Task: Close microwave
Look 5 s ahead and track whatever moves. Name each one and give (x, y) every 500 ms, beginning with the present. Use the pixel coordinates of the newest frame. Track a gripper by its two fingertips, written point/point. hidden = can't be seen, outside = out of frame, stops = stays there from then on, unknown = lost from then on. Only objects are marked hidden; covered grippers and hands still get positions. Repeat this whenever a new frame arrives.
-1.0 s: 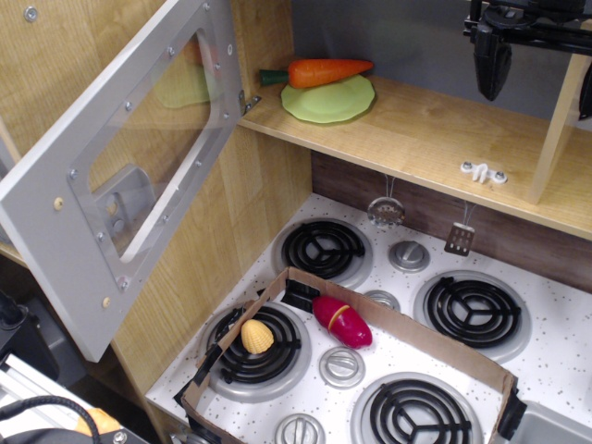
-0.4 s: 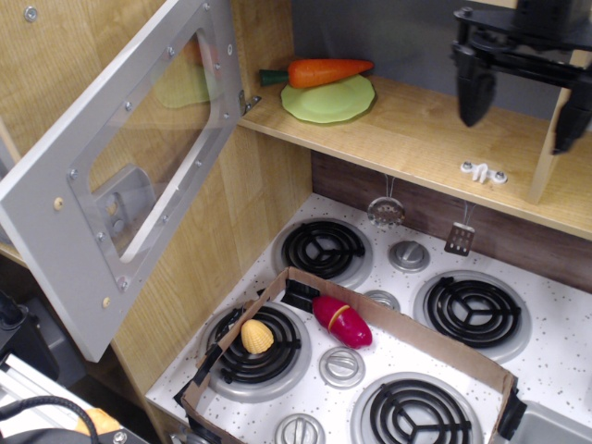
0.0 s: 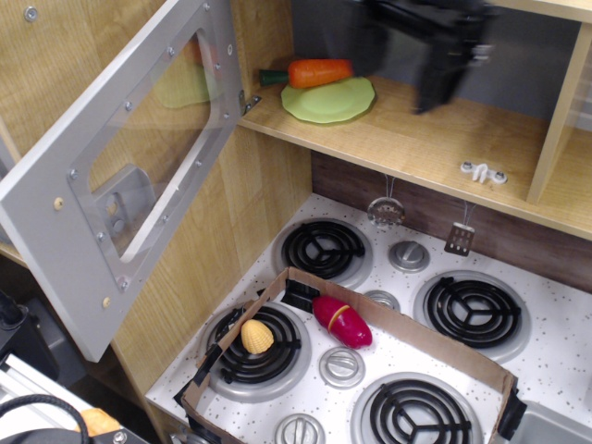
gray microwave door: (145, 143) (145, 143) (145, 143) (145, 143) (150, 145) (162, 149) (212, 154) (317, 131) (373, 104) (391, 86) (392, 84)
black robot gripper: (363, 77)/(420, 112) (238, 27)/(269, 73) (108, 16)/(129, 65) (62, 23)/(74, 72) (52, 39)/(63, 89) (69, 67)/(81, 116) (135, 79)/(160, 125) (246, 63)/(277, 110) (302, 56)/(339, 102) (333, 20)/(370, 65) (336, 16)/(373, 61)

